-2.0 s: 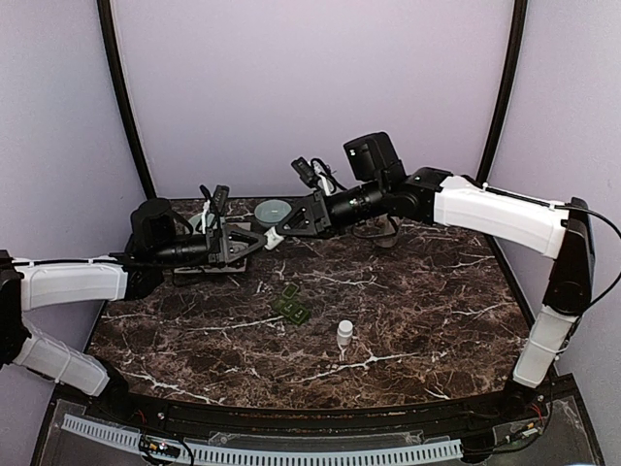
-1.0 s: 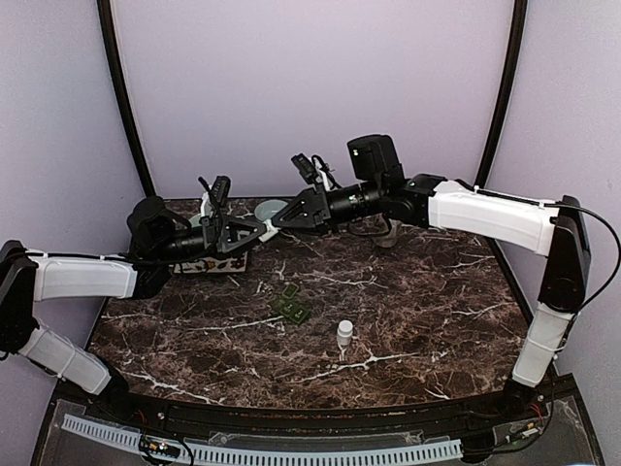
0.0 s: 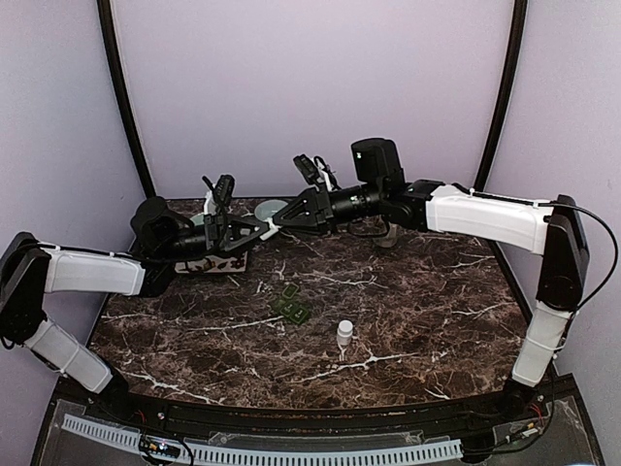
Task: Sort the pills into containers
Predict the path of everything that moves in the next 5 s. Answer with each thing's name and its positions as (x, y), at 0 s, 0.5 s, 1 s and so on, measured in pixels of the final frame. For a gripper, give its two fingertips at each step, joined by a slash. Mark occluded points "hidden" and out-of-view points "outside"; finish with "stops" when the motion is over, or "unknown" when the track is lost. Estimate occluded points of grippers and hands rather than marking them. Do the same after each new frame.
small white pill bottle: (267, 232) (271, 225) (272, 222) (270, 220) (272, 219) (270, 216) (270, 221) (269, 220) (269, 219) (270, 218) (274, 216)
white bottle cap: (275, 225) (280, 217) (282, 213) (282, 213) (285, 212) (281, 211) (279, 217) (279, 216) (280, 215) (281, 214) (285, 212)
robot's left gripper: (270, 232)/(267, 228) (275, 224)/(269, 219) (278, 223)/(270, 216) (276, 223)/(267, 216) (277, 221)/(270, 217) (269, 217)/(267, 217) (267, 224)/(269, 228) (268, 216)/(271, 221) (271, 219)/(274, 224) (272, 215)/(275, 220) (277, 217)/(279, 220)
robot's right gripper: (275, 221)/(279, 224) (283, 216)/(285, 216) (284, 220)/(286, 214) (283, 226)/(288, 213) (289, 223)/(298, 207) (301, 199)/(312, 201) (287, 200)/(297, 210) (283, 210)/(292, 220) (280, 208)/(286, 216) (281, 210)/(285, 215) (285, 211)/(289, 215)

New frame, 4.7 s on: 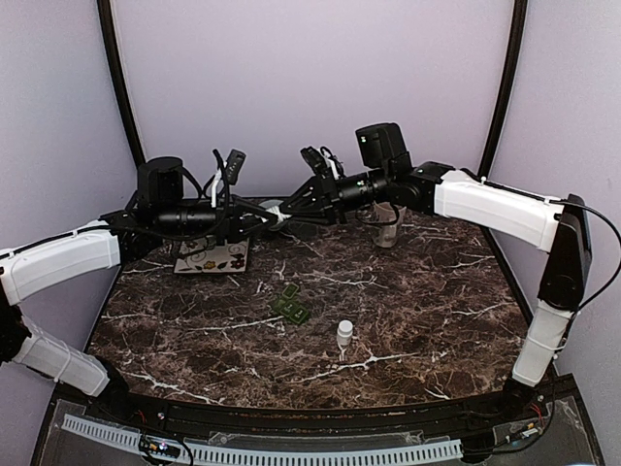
small white pill bottle: (271, 217) (277, 216) (282, 214) (287, 213) (287, 215) (287, 218) (289, 214) (291, 217) (289, 213) stops
white bottle cap: (281, 214) (288, 211) (294, 208) (299, 206) (298, 209) (297, 213) (299, 210) (302, 213) (300, 209) stops
robot's left gripper: (272, 215)/(276, 220) (281, 216)/(282, 217) (290, 215)/(286, 213) (292, 216)/(286, 212) (292, 218)/(285, 213) (292, 221)/(287, 218) (287, 214)/(285, 215) (289, 217)/(289, 221) (286, 212)/(288, 217) stops
robot's right gripper: (281, 210)/(285, 215) (289, 210)/(293, 212) (299, 208)/(301, 206) (301, 209)/(304, 204) (299, 213)/(305, 202) (300, 217)/(308, 206) (304, 198)/(312, 197) (296, 194)/(305, 202) (298, 198)/(306, 206) (297, 200)/(304, 209) (296, 204)/(300, 209)

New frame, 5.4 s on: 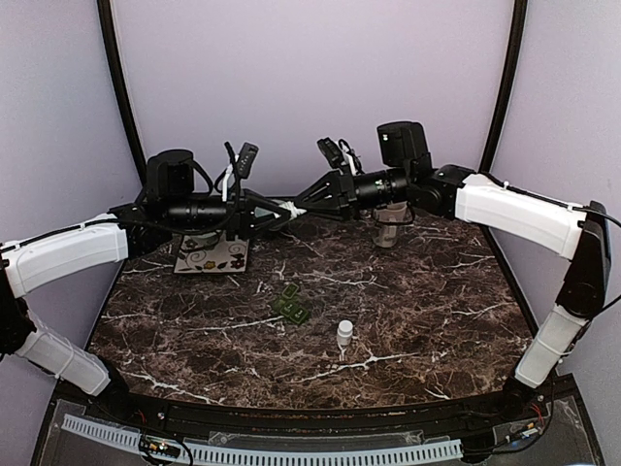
robot's right gripper: (296, 204)/(299, 208) (302, 202)/(304, 201) (305, 204)/(307, 200) (303, 207)/(308, 199) (304, 208)/(310, 199) (308, 205)/(314, 201) (311, 184)/(317, 192) (301, 187)/(309, 201) (300, 198)/(310, 211) (299, 197)/(306, 207) (301, 200)/(304, 206)

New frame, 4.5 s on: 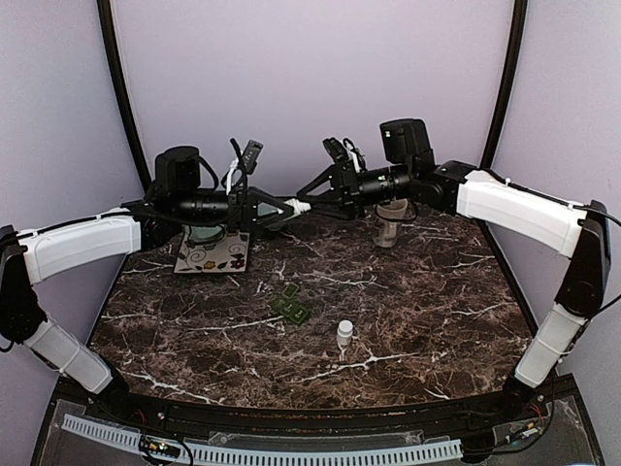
white bottle cap: (305, 205) (306, 204) (307, 203) (310, 199) (311, 196) (310, 200) (310, 200) (310, 195) (311, 194) (316, 205) (314, 206)
robot's left gripper: (290, 209)/(291, 212) (291, 208)/(292, 211) (295, 209)/(295, 211) (303, 207)/(299, 204) (304, 206)/(298, 201) (304, 208)/(298, 204) (305, 211)/(300, 208) (301, 206)/(298, 206) (296, 201)/(295, 203) (301, 210)/(302, 213) (300, 210)/(302, 214)
robot's right gripper: (299, 196)/(306, 207) (301, 200)/(305, 206) (304, 202)/(307, 205) (314, 199)/(316, 196) (314, 197)/(316, 193) (312, 201)/(317, 192) (312, 203)/(317, 196) (312, 194)/(318, 193) (312, 180)/(320, 189) (310, 184)/(318, 197) (309, 192)/(318, 204)

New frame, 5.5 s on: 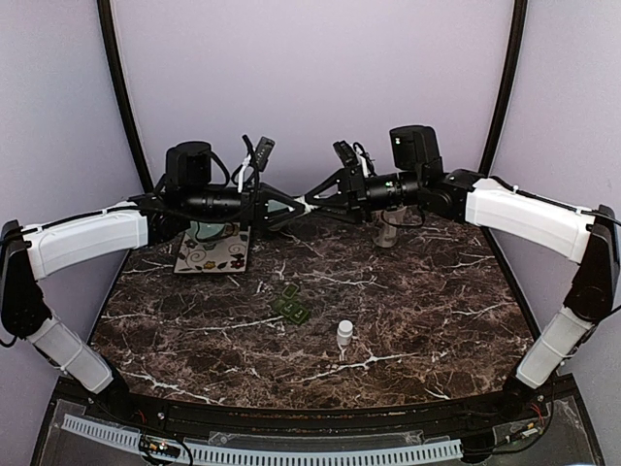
small white pill bottle: (303, 207) (303, 207) (306, 204) (308, 205) (308, 206) (308, 205) (304, 210) (295, 227) (285, 248) (280, 254) (278, 255)
white bottle cap: (312, 204) (312, 204) (315, 200) (318, 199) (321, 219) (323, 276) (333, 311) (352, 306) stops
robot's left gripper: (301, 206)/(302, 210) (301, 207)/(303, 211) (307, 204)/(305, 204) (311, 204)/(306, 201) (310, 208)/(305, 203) (309, 208)/(303, 204) (309, 212)/(303, 210) (291, 231)/(289, 231) (281, 253)/(280, 253) (276, 257)/(274, 258) (275, 258)/(274, 259)
robot's right gripper: (306, 199)/(314, 209) (308, 200)/(311, 205) (316, 197)/(318, 199) (320, 195)/(322, 193) (320, 199)/(321, 196) (320, 200)/(323, 194) (320, 199)/(325, 193) (329, 199)/(339, 194) (344, 232)/(361, 226) (355, 292)/(372, 284) (352, 299)/(369, 290)

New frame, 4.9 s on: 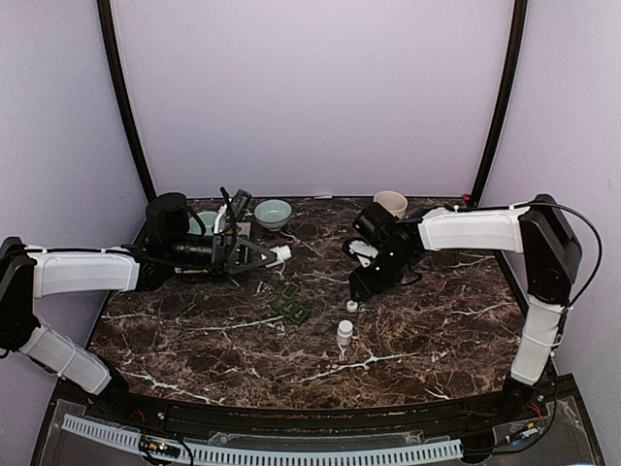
small white pill bottle: (278, 255) (278, 255) (278, 255) (277, 256) (274, 261) (270, 271) (264, 281) (262, 290) (265, 297) stops
robot's left gripper: (275, 258)/(274, 258) (275, 257)/(274, 258) (275, 257)/(273, 258) (274, 257)/(273, 257) (273, 256)/(272, 257) (266, 272)/(266, 273) (259, 285)/(260, 286) (259, 293)/(260, 295) (261, 298)/(264, 299) stops
robot's right gripper: (353, 299)/(371, 290) (346, 306)/(363, 296) (347, 309)/(363, 299) (347, 308)/(360, 300) stops

